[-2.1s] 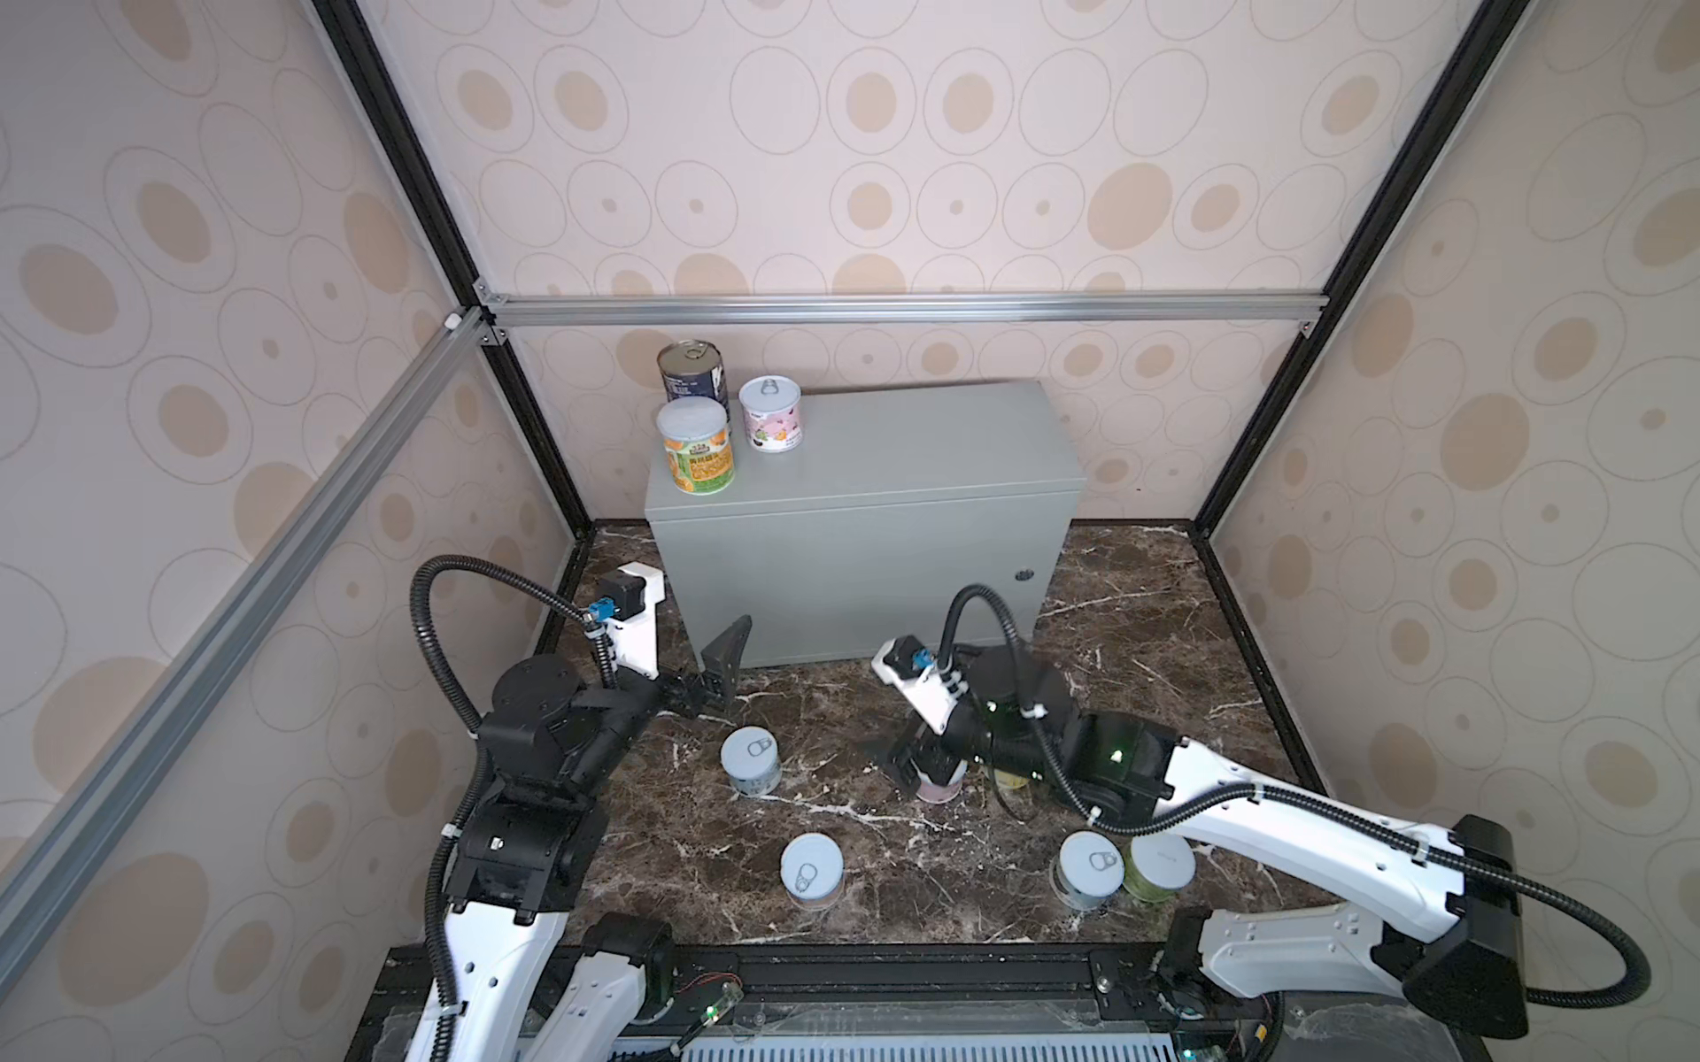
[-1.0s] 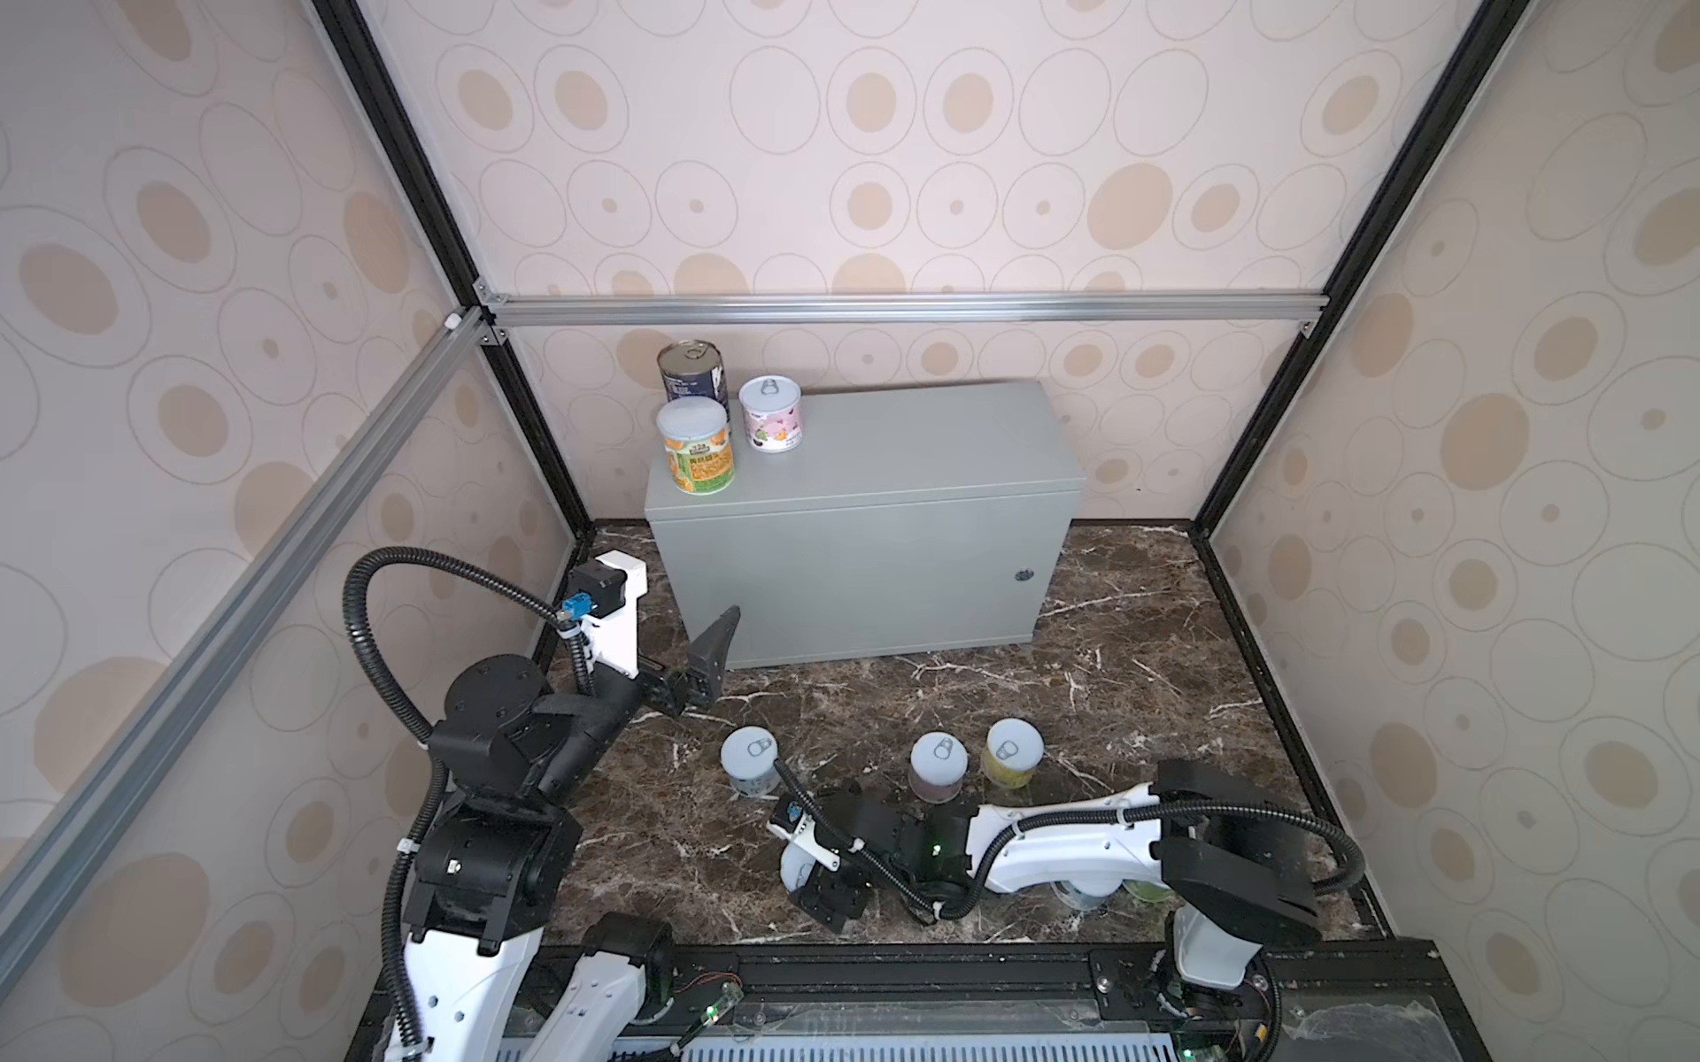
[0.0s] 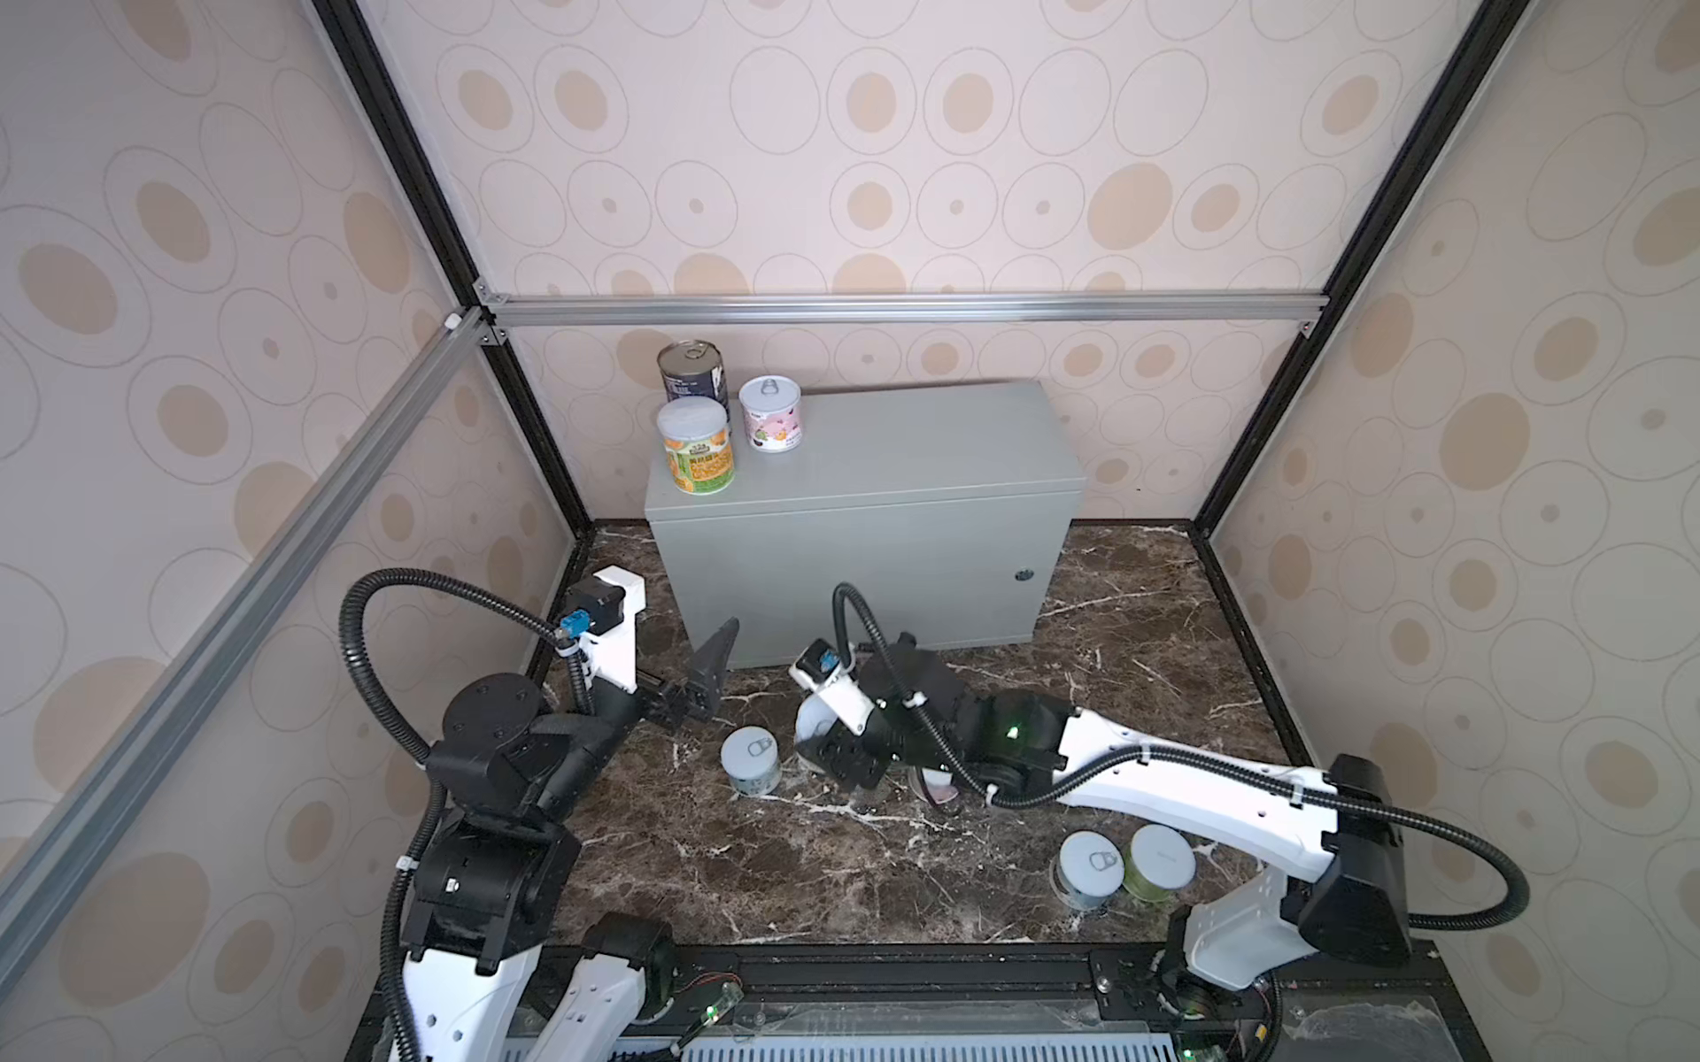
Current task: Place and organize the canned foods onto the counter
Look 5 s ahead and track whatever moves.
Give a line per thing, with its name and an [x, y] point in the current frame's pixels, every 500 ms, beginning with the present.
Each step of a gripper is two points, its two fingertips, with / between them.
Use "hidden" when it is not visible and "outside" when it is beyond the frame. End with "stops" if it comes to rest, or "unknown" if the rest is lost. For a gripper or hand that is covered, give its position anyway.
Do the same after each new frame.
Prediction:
peach-orange labeled can: [829, 730] [829, 539] [792, 489] [797, 457] [789, 454] [787, 454] [786, 453] [783, 450] stops
robot's right gripper: [796, 749]/[831, 701] [796, 546]/[842, 504] [758, 486]/[807, 451] [766, 447]/[816, 418] [758, 447]/[817, 415] [757, 467]/[816, 433] [761, 473]/[817, 440] [762, 466]/[807, 439] stops

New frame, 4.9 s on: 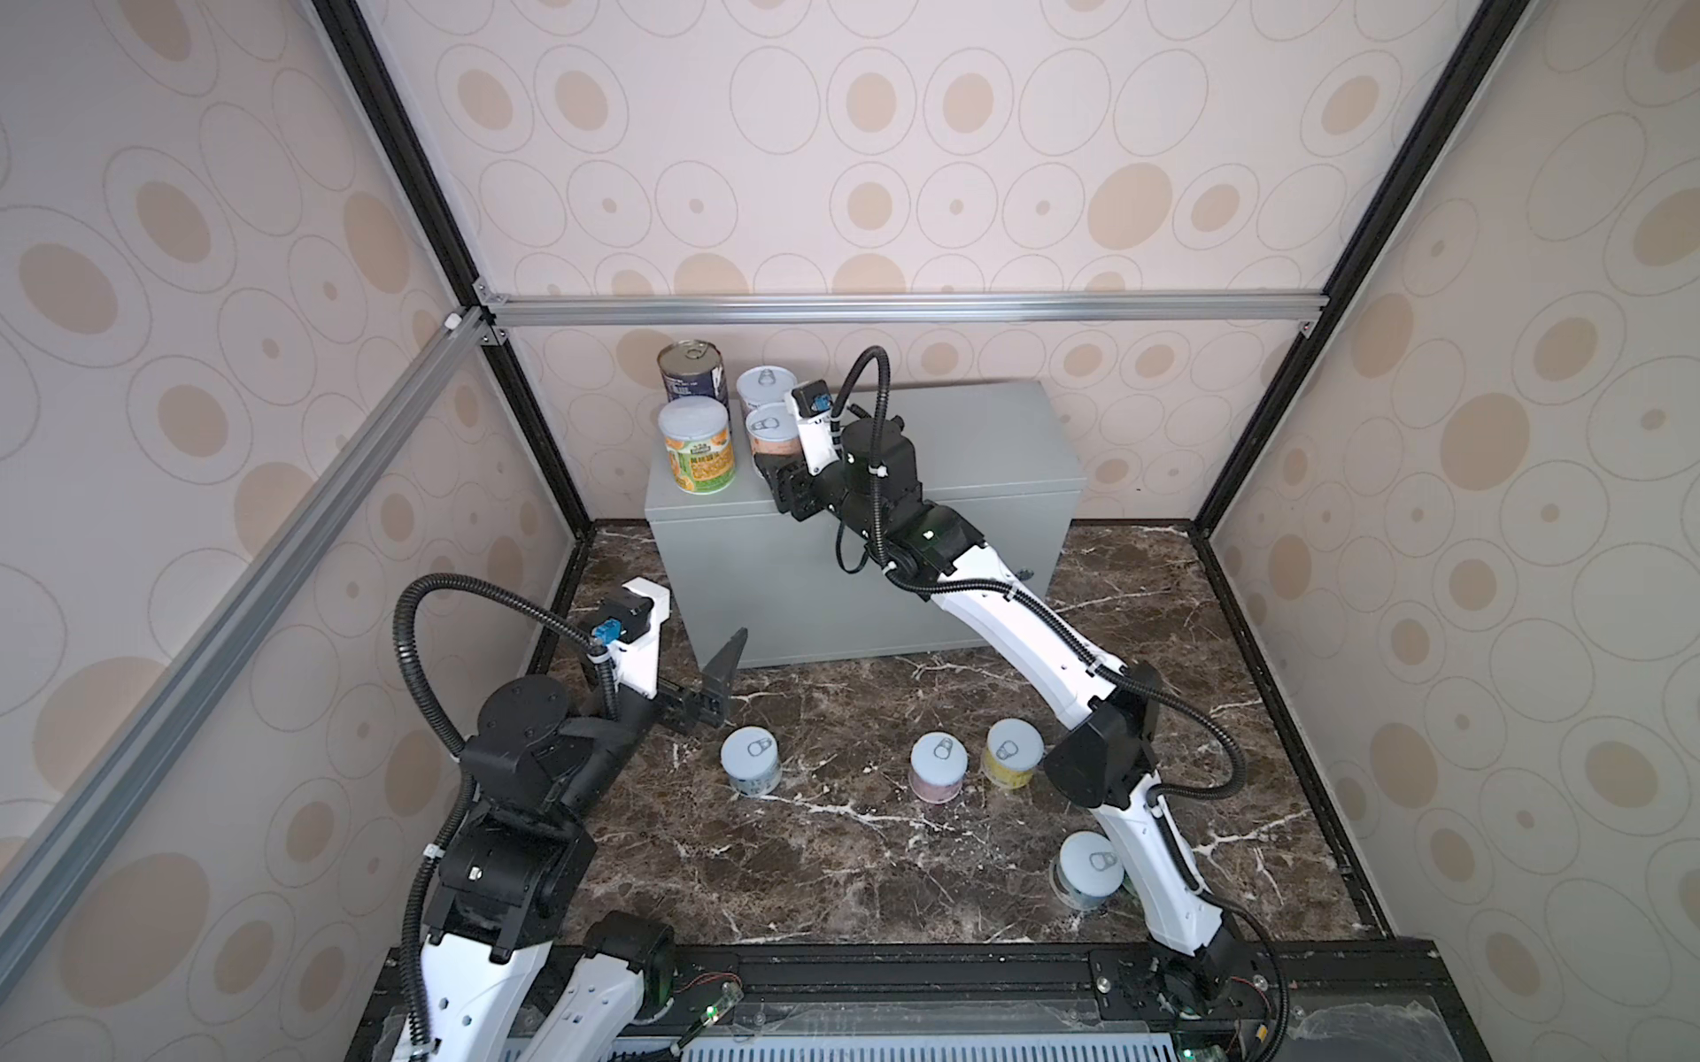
pale blue labeled can: [752, 762] [752, 762] [752, 762] [752, 762] [752, 762] [752, 762] [752, 762] [752, 762] [752, 762] [754, 759] [794, 725]
robot's left gripper: [659, 594]/[745, 632] [657, 595]/[744, 632] [656, 595]/[743, 633] [656, 591]/[743, 628] [654, 621]/[738, 645] [688, 674]/[760, 675] [702, 734]/[771, 717] [706, 773]/[774, 754] [718, 767]/[781, 750] [719, 765]/[771, 753] [767, 717]/[818, 720]
robot's right gripper: [755, 454]/[799, 431] [753, 460]/[797, 436] [749, 463]/[793, 439] [743, 476]/[804, 439] [845, 521]/[916, 477] [925, 637]/[993, 590] [945, 662]/[1012, 617] [948, 669]/[1015, 622] [943, 677]/[1007, 628] [910, 752]/[955, 689] [867, 790]/[896, 718]

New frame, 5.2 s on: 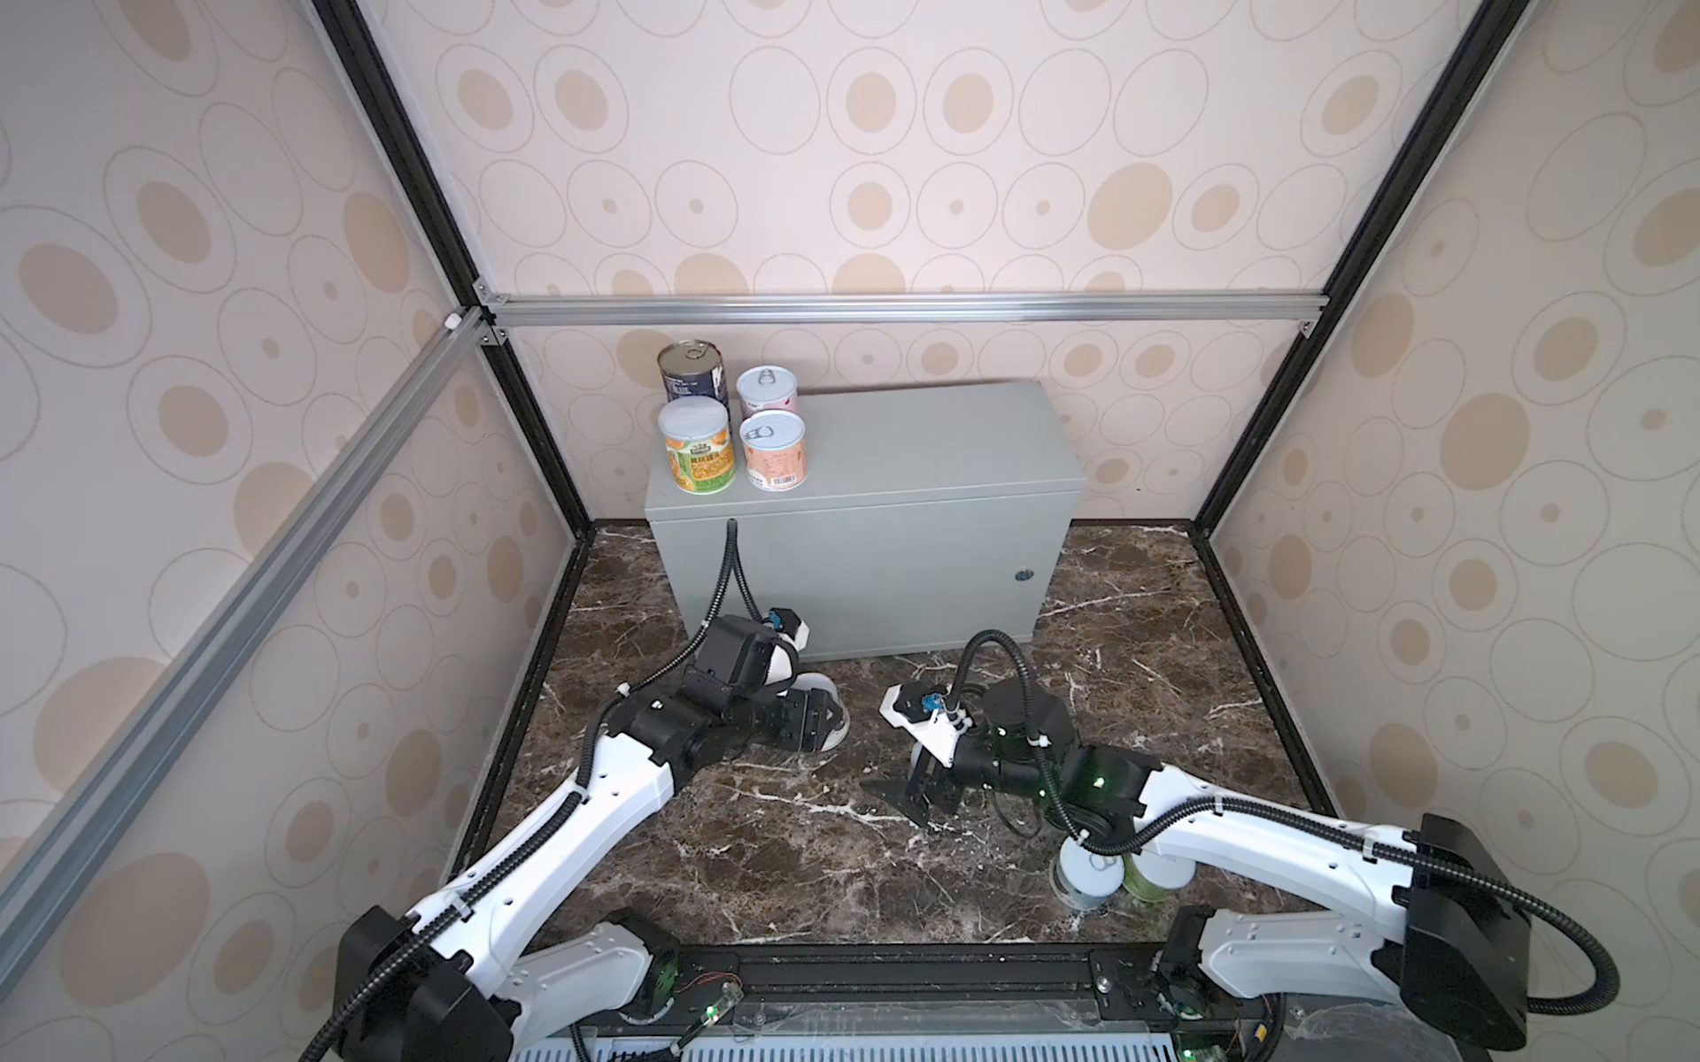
pale blue labeled can: [810, 712] [839, 714] [839, 717] [856, 692] [877, 661] [881, 516] [853, 437] [846, 420] stops
robot's left gripper: [788, 705]/[837, 714] [816, 702]/[860, 719] [818, 706]/[861, 725] [819, 697]/[864, 717] [762, 605]/[832, 633] [679, 596]/[764, 628] [684, 580]/[768, 625] [698, 575]/[779, 626] stops
robot's right gripper: [860, 790]/[888, 717] [840, 762]/[874, 692] [820, 750]/[852, 685] [823, 739]/[849, 688] [853, 691]/[883, 641] [852, 525]/[895, 481] [815, 450]/[860, 420] [820, 420]/[865, 395] [822, 424]/[875, 396] [837, 432]/[889, 400] [836, 412]/[876, 387]

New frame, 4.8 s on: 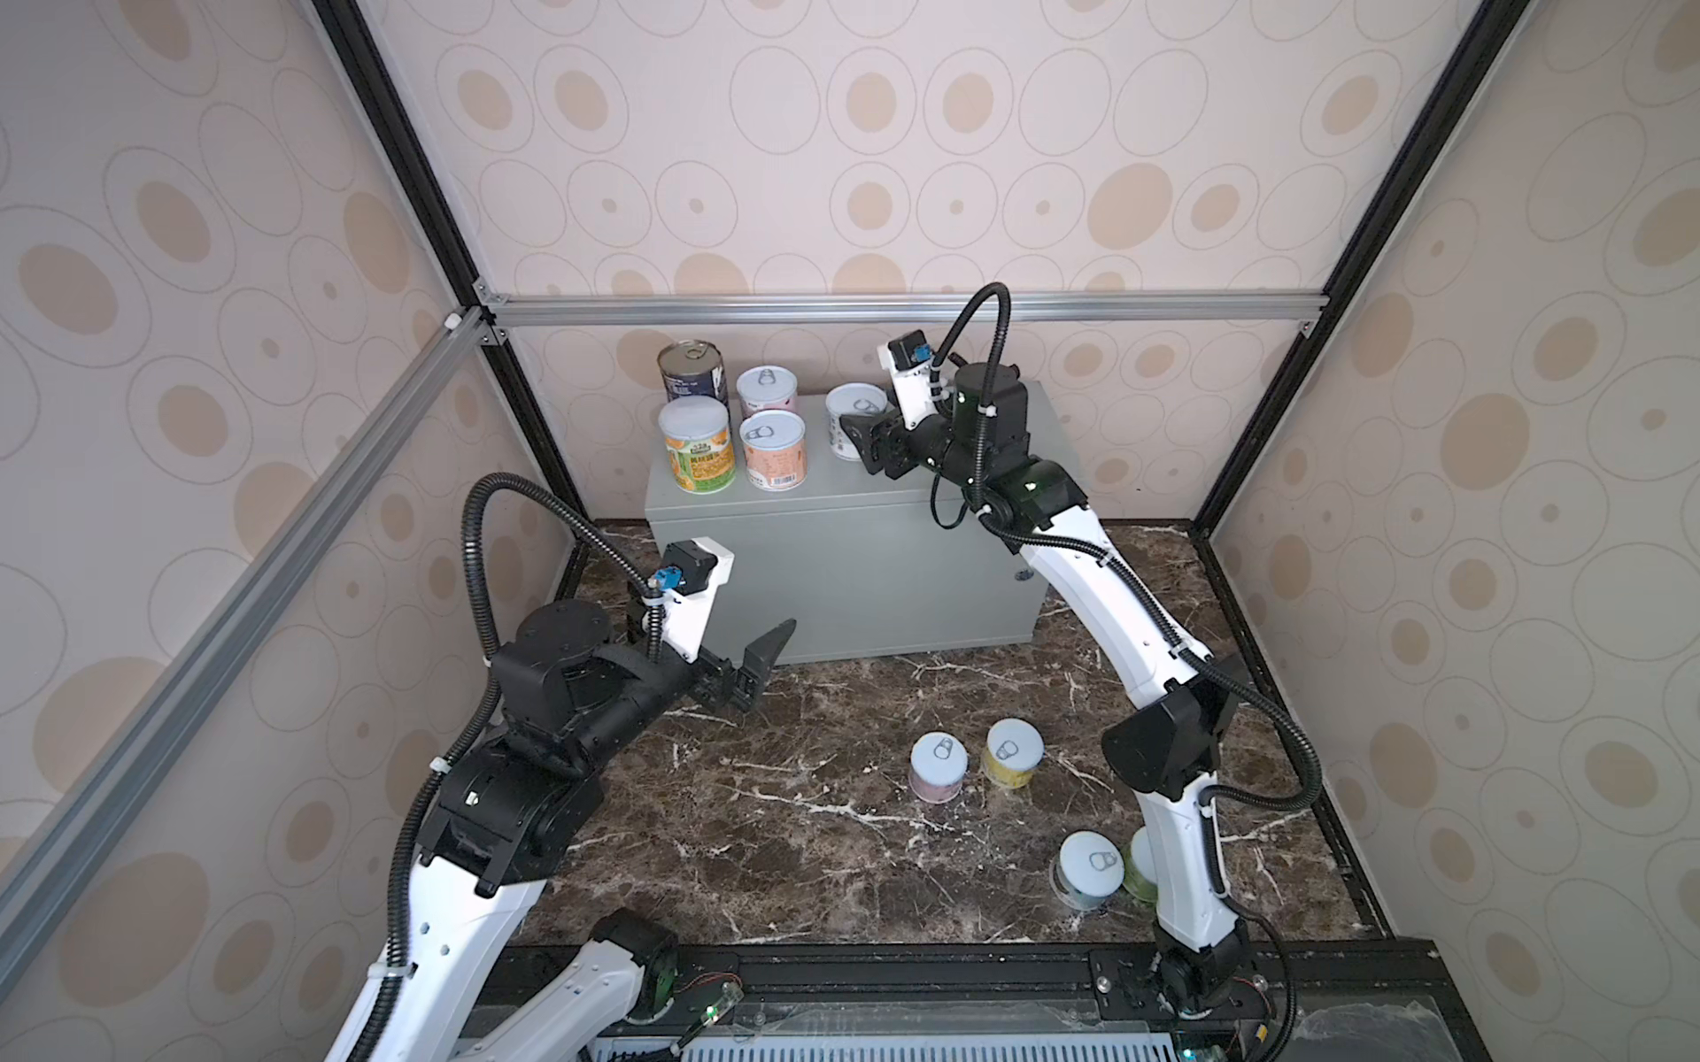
robot's left gripper: [711, 570]/[789, 623] [705, 571]/[785, 624] [706, 571]/[785, 623] [708, 570]/[787, 622] [708, 570]/[787, 622] [707, 570]/[787, 622] [703, 571]/[783, 624] [710, 576]/[788, 631] [730, 588]/[802, 644] [741, 593]/[810, 651] [743, 594]/[810, 655]
robot's right gripper: [839, 417]/[883, 390] [831, 409]/[869, 386] [824, 421]/[863, 400] [819, 419]/[867, 395] [822, 415]/[870, 393] [822, 414]/[871, 392] [831, 441]/[887, 412] [917, 553]/[981, 506] [925, 774]/[975, 725] [922, 791]/[982, 764] [911, 790]/[971, 771]

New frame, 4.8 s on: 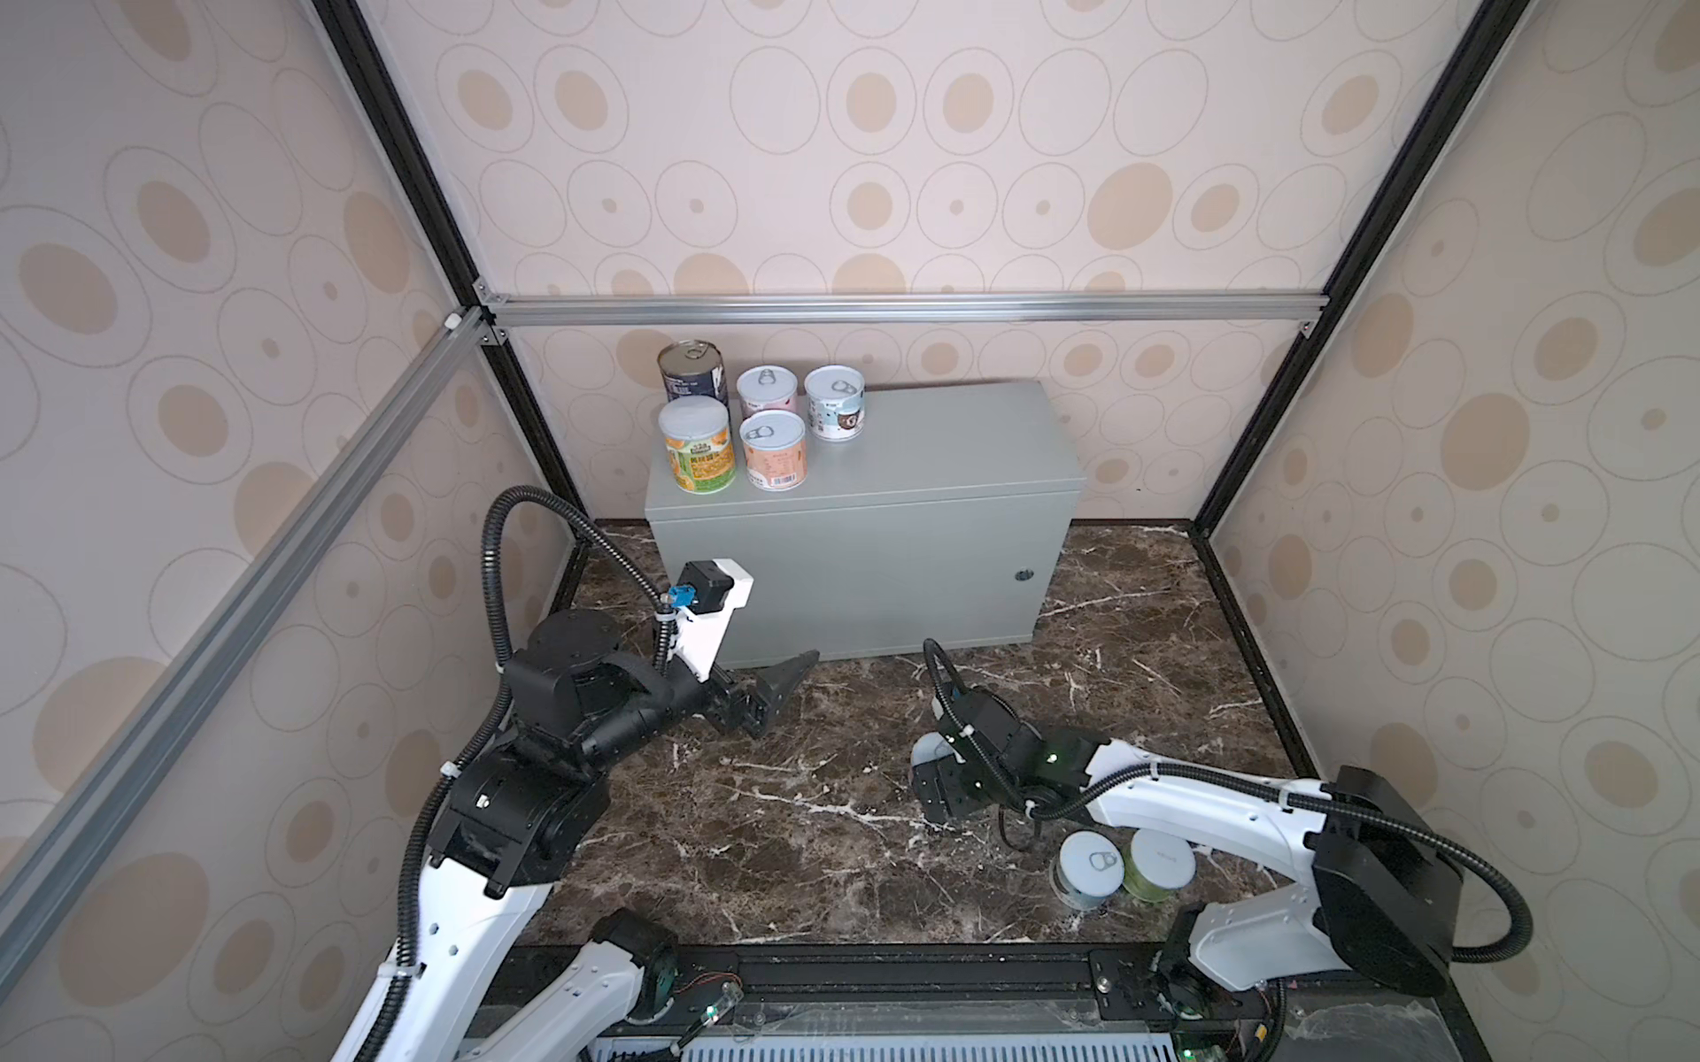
pink labeled can: [938, 767] [938, 767] [931, 723] [921, 627] [898, 536] [873, 497] [862, 461] [854, 448] stops
robot's right gripper: [914, 790]/[976, 769] [909, 778]/[961, 762] [911, 765]/[957, 746] [896, 646]/[948, 618] [872, 533]/[924, 505] [847, 511]/[897, 480] [825, 464]/[875, 434] [827, 450]/[879, 423] [824, 449]/[881, 421] [833, 475]/[888, 448] [847, 470]/[897, 444]

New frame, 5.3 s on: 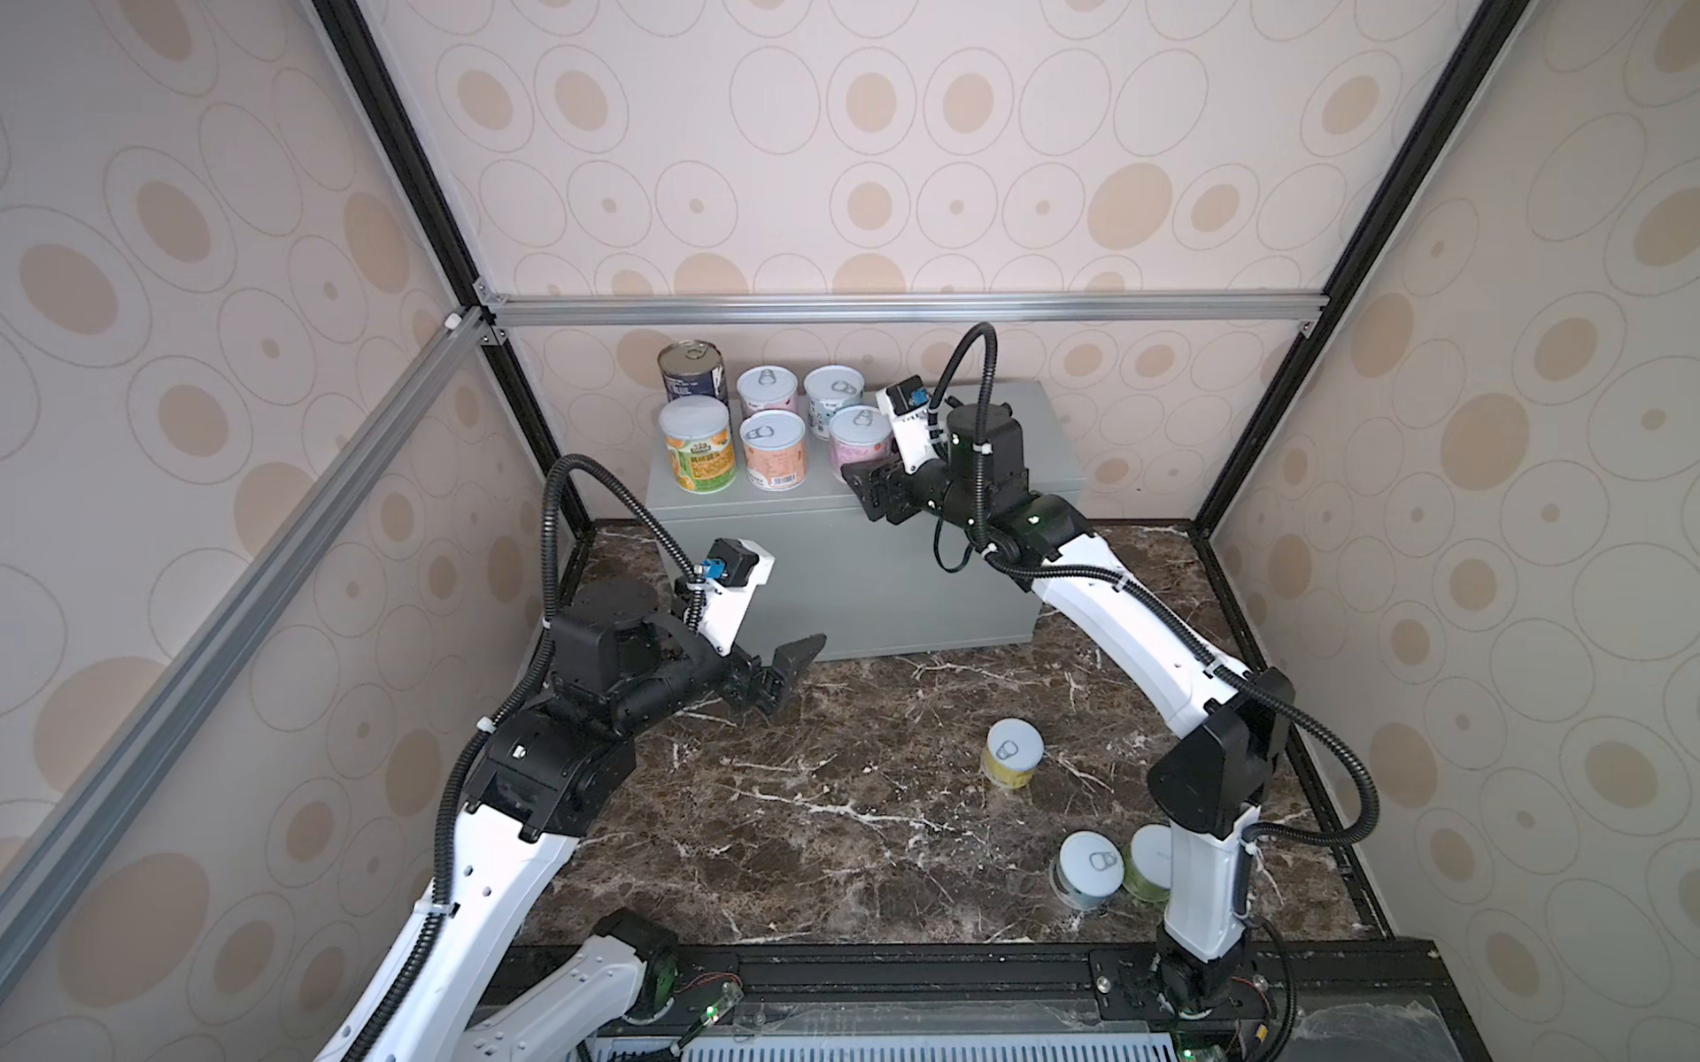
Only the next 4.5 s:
robot's right gripper: [841, 468]/[886, 442] [832, 459]/[872, 436] [815, 460]/[867, 432] [815, 448]/[862, 426] [814, 445]/[861, 423] [821, 453]/[866, 430] [822, 458]/[866, 434] stops

